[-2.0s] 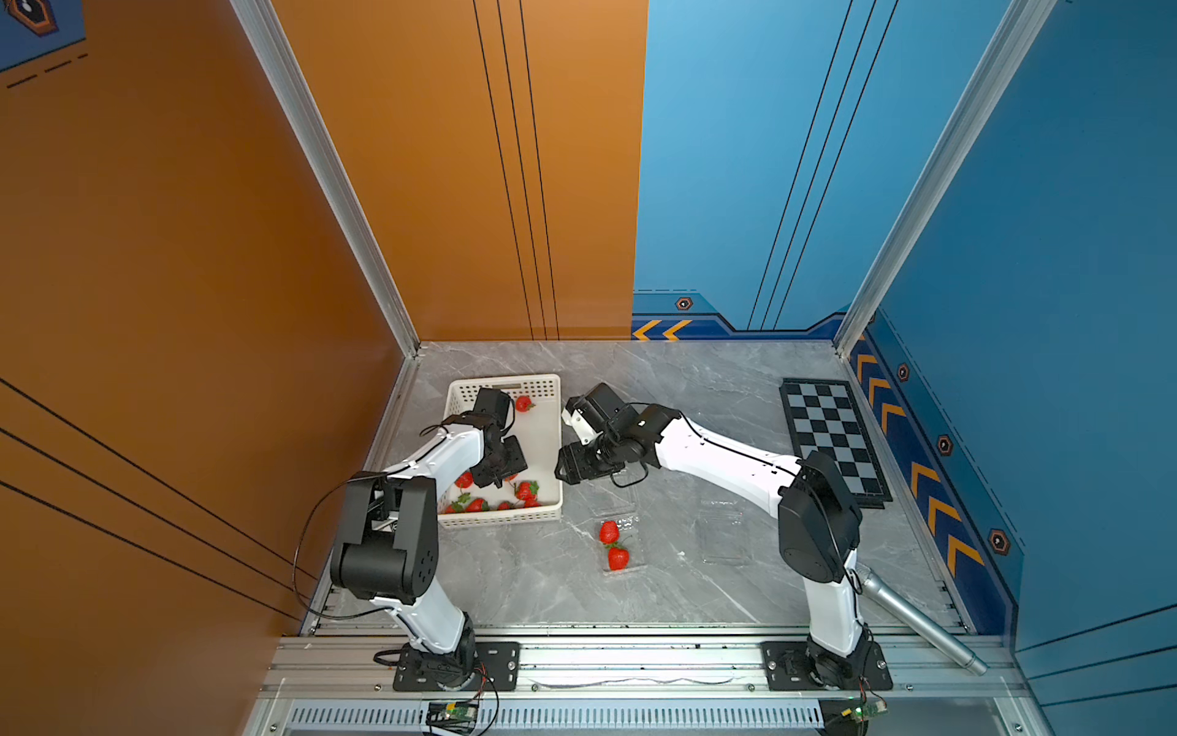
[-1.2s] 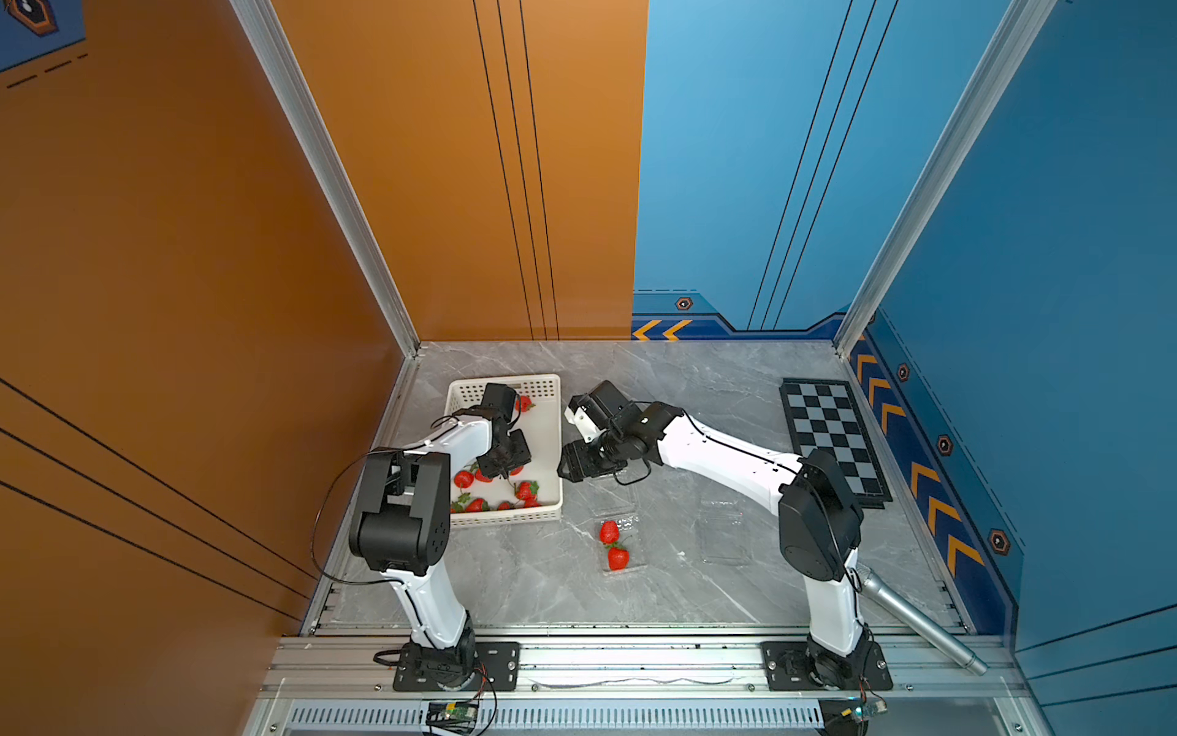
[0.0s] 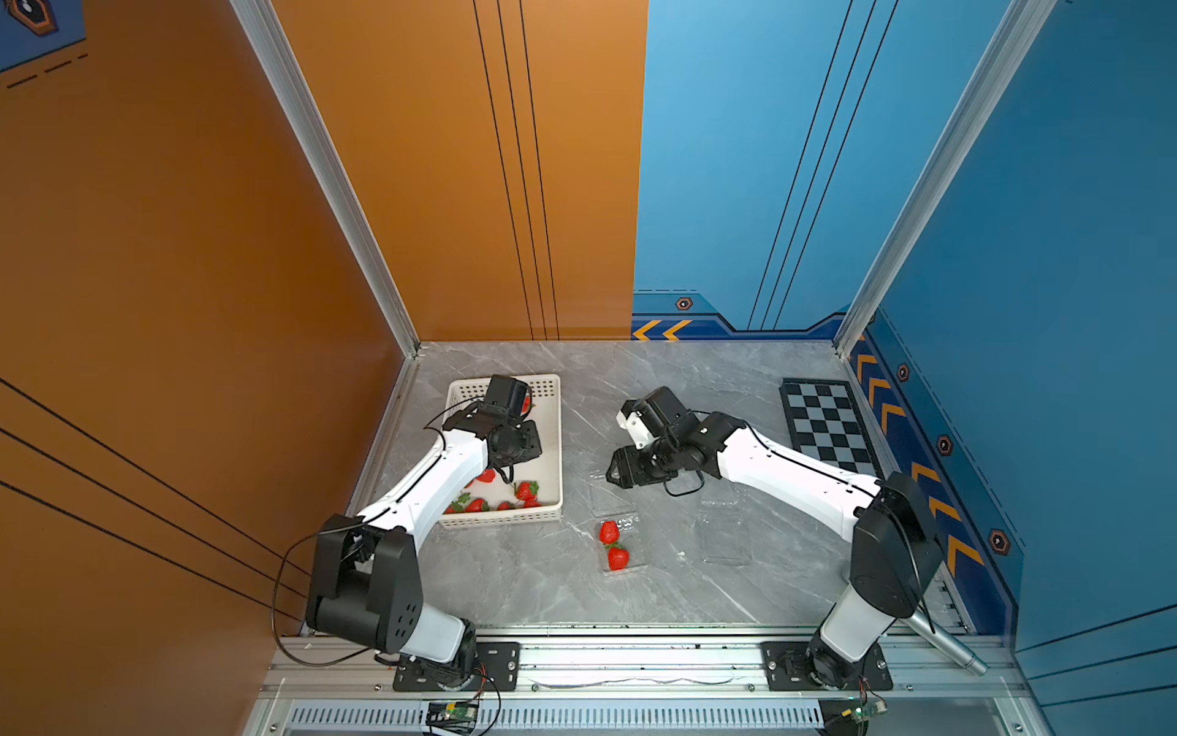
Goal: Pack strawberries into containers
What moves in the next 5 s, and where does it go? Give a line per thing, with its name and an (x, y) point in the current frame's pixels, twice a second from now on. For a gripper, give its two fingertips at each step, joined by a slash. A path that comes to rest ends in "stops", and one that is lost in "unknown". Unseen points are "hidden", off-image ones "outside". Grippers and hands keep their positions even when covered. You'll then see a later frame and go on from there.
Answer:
robot's left gripper: (517, 452)/(534, 447) (593, 511)/(612, 514) (624, 539)/(642, 546) (624, 536)/(642, 542) (625, 536)/(643, 542) (622, 534)/(644, 540) (619, 532)/(647, 540) (600, 514)/(631, 520) (521, 501)/(553, 494) (505, 501)/(534, 493) (517, 498)/(543, 491)
robot's right gripper: (608, 478)/(630, 474) (651, 509)/(675, 508) (667, 517)/(692, 518) (667, 513)/(692, 514) (667, 512)/(692, 514) (668, 511)/(692, 513) (666, 513)/(690, 514) (646, 513)/(672, 513) (610, 510)/(636, 507) (593, 492)/(619, 489) (599, 485)/(624, 484)

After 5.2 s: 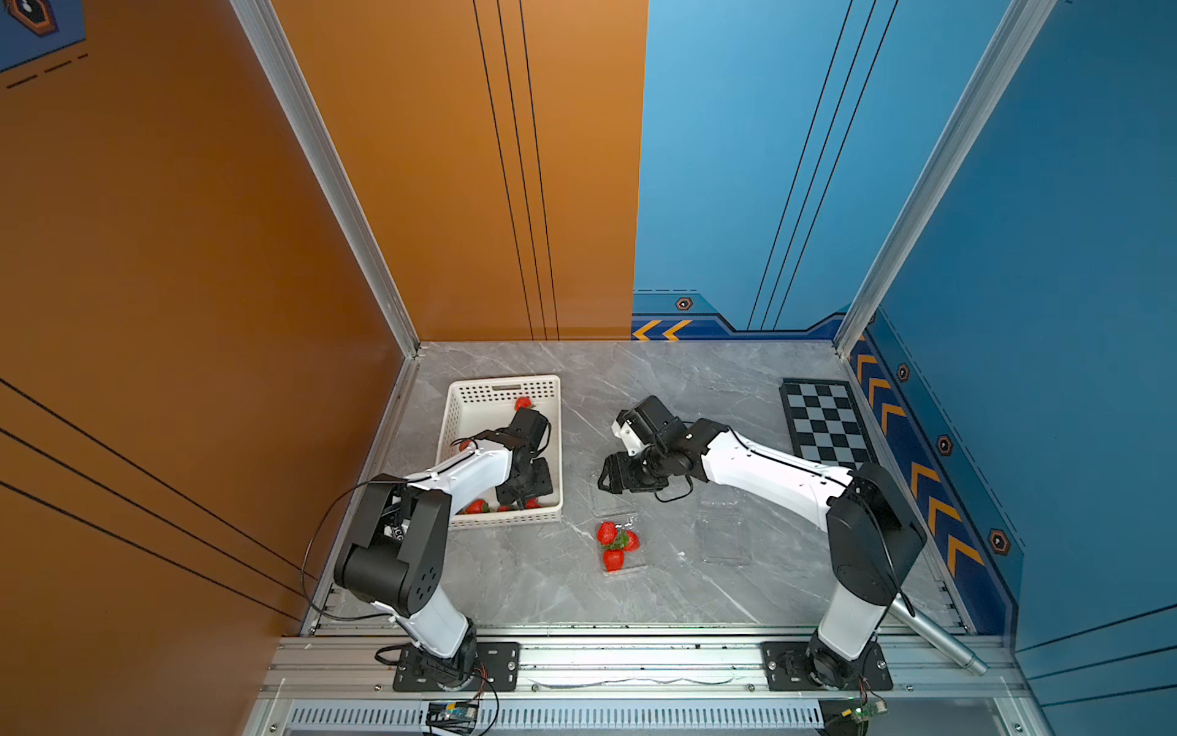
robot's left gripper: (518, 495)/(543, 489) (523, 489)/(543, 484) (529, 479)/(548, 475) (531, 480)/(548, 476) (529, 471)/(546, 468) (533, 454)/(550, 451) (605, 504)/(623, 509) (626, 550)/(644, 557) stops
robot's right gripper: (599, 485)/(624, 484) (603, 482)/(628, 482) (609, 483)/(633, 483) (610, 483)/(634, 483) (611, 485)/(635, 485) (617, 484)/(641, 483) (658, 497)/(683, 499) (676, 519)/(701, 522) stops

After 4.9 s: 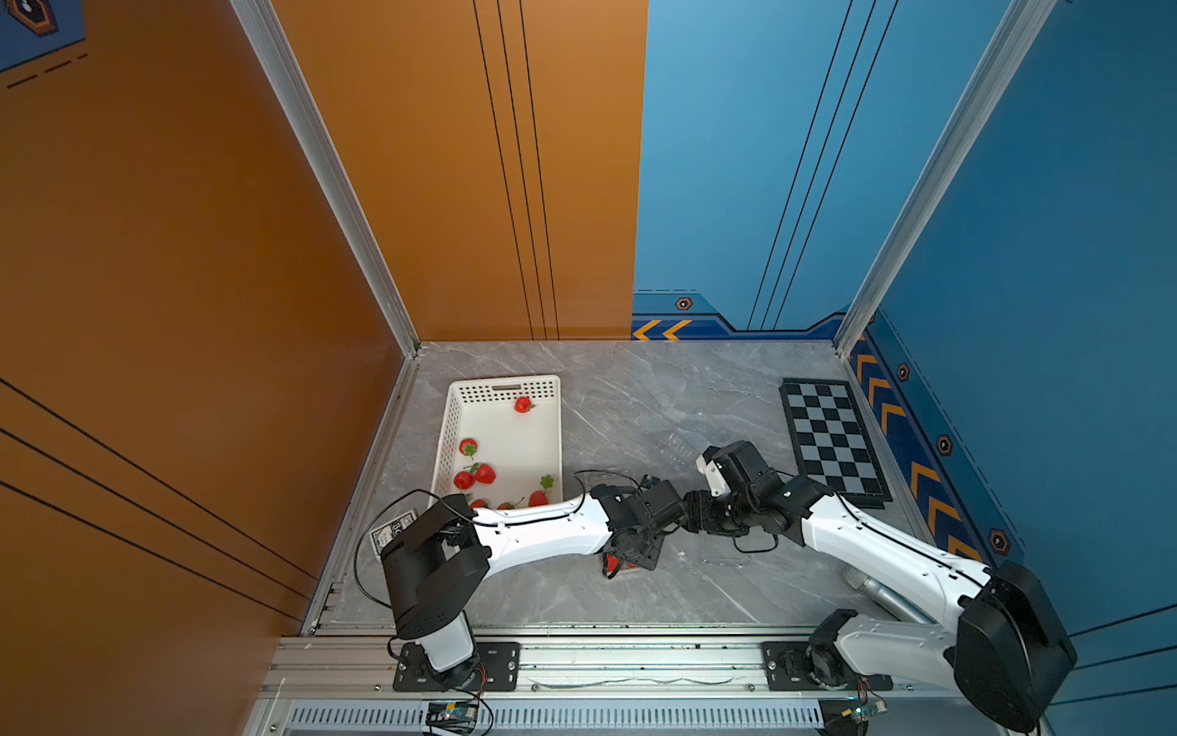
clear plastic clamshell 2: (723, 521) (715, 498) (707, 475) (701, 456) stops
robot's left gripper: (626, 544)/(651, 553) (623, 527)/(650, 536) (583, 464)/(610, 469) (592, 455)/(616, 461) (590, 453)/(612, 458) (590, 454)/(611, 459) (588, 463)/(607, 467) (584, 470)/(606, 474) (586, 476)/(606, 480) (595, 480)/(603, 481) (596, 481)/(602, 482)
robot's right gripper: (673, 519)/(699, 522) (671, 524)/(697, 527) (666, 562)/(692, 564) (641, 566)/(664, 573) (627, 558)/(648, 568) (629, 557)/(649, 567) (636, 544)/(655, 556) (638, 542)/(656, 554) (638, 542)/(656, 555) (647, 551)/(667, 564) (663, 564)/(684, 579)

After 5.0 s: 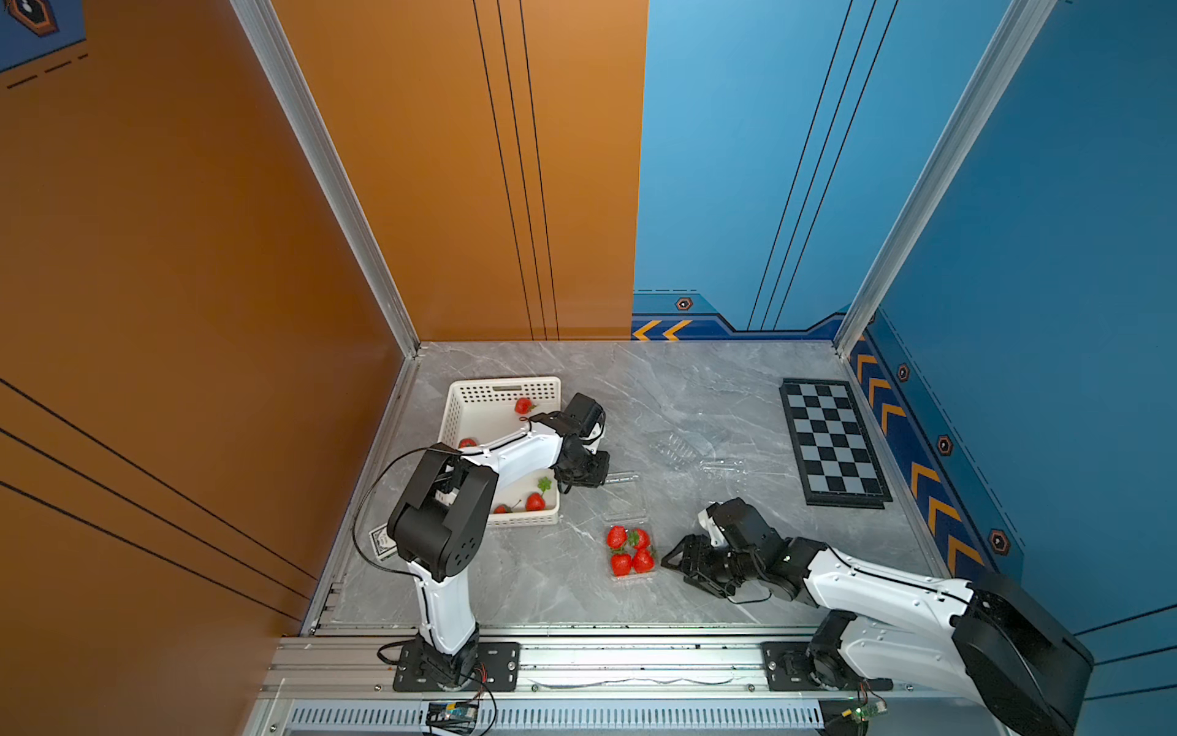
strawberry 1: (638, 539) (637, 540) (634, 541) (633, 537) (634, 530) (635, 523) (633, 509) (632, 498) (634, 492) stops
strawberry 2: (644, 561) (644, 561) (641, 563) (640, 560) (641, 552) (642, 545) (643, 531) (640, 520) (642, 514) stops
strawberry 3: (616, 537) (616, 539) (614, 541) (613, 539) (614, 533) (614, 526) (615, 513) (614, 502) stops
strawberry 4: (622, 563) (623, 566) (620, 568) (619, 564) (621, 557) (623, 550) (625, 537) (622, 526) (623, 521) stops
clear plastic clamshell 1: (623, 526) (622, 528) (619, 528) (618, 525) (619, 519) (620, 513) (622, 506) (622, 498) (623, 493) (622, 487) (622, 482)
robot's left gripper: (596, 481)/(602, 482) (594, 484)/(599, 484) (589, 487)/(594, 487) (587, 484)/(591, 484) (581, 475)/(586, 475) (584, 476)/(589, 476) (588, 486)/(594, 486) (595, 487)/(602, 487) (604, 490)/(610, 491) (604, 497)/(614, 498) (581, 422)/(604, 424)
robot's right gripper: (663, 564)/(684, 579) (642, 575)/(660, 589) (642, 556)/(657, 573) (649, 557)/(665, 576) (642, 560)/(658, 578) (632, 540)/(646, 559) (634, 522)/(648, 544) (632, 510)/(646, 534) (634, 501)/(648, 529) stops

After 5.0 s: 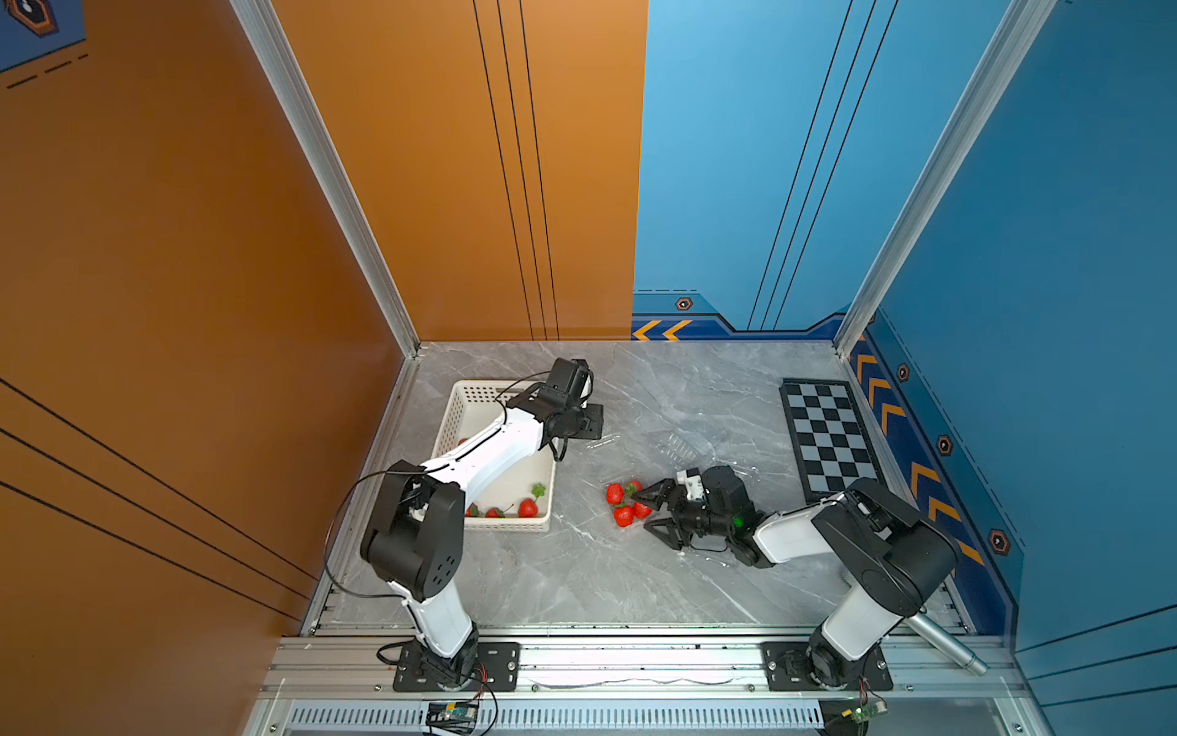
strawberry 3: (614, 493) (614, 493) (614, 493) (614, 493) (614, 494) (614, 496) (617, 500) (630, 505) stops
strawberry 4: (623, 515) (623, 515) (623, 515) (623, 515) (623, 516) (624, 517) (628, 520) (641, 522) (645, 522) stops
robot's left gripper: (581, 422)/(604, 424) (589, 436)/(612, 438) (589, 429)/(611, 431) (593, 434)/(615, 436) (593, 440)/(615, 443) (593, 439)/(614, 442) (599, 448)/(618, 450) (601, 458)/(619, 459) (599, 459)/(616, 460) (599, 466)/(616, 466) (609, 466)/(621, 467)

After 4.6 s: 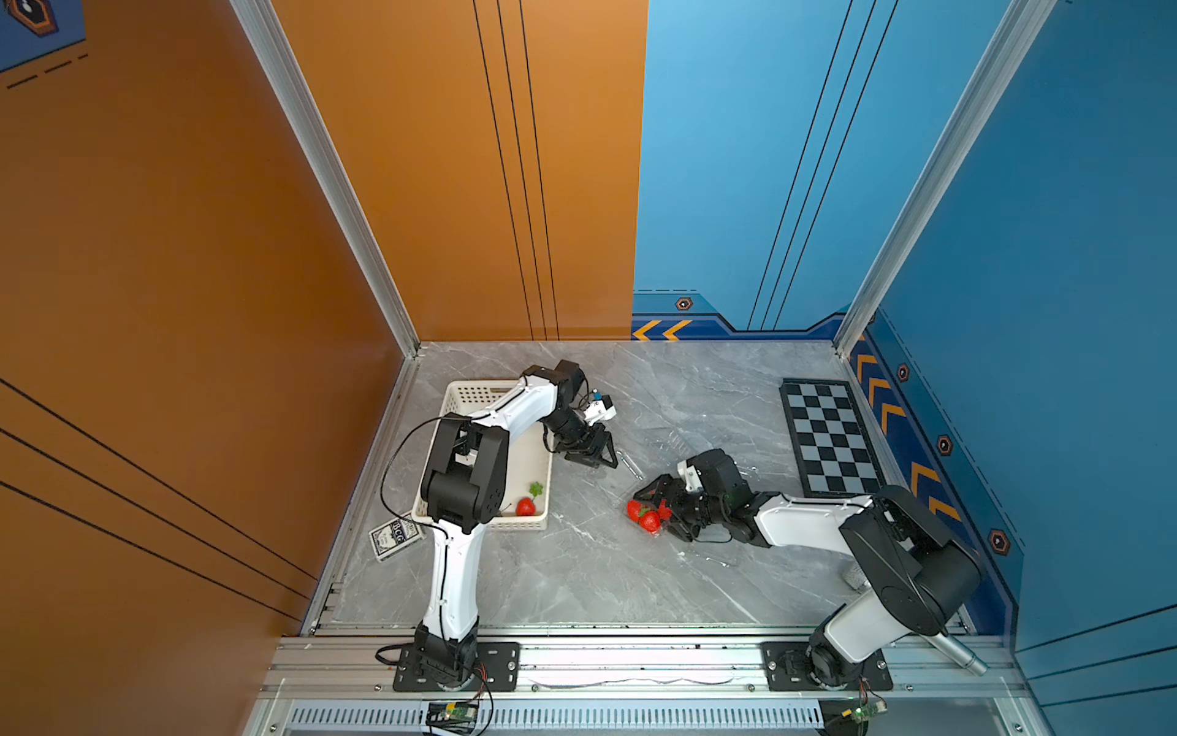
strawberry 1: hidden (653, 495) (650, 496) (646, 498) (642, 500) (632, 496) (620, 489) stops
strawberry 2: (662, 510) (663, 508) (662, 508) (660, 508) (658, 508) (649, 502) (638, 495) stops
strawberry 3: (636, 510) (636, 510) (635, 511) (632, 513) (630, 514) (621, 511) (612, 503) stops
robot's left gripper: (600, 466)/(617, 466) (610, 468)/(621, 469) (614, 472)/(621, 473) (610, 478)/(613, 478) (601, 480)/(602, 480) (586, 475)/(587, 475) (575, 468)/(576, 468) (573, 467)/(574, 467) (580, 466)/(584, 466) (590, 463)/(600, 465) (603, 465)/(614, 467)

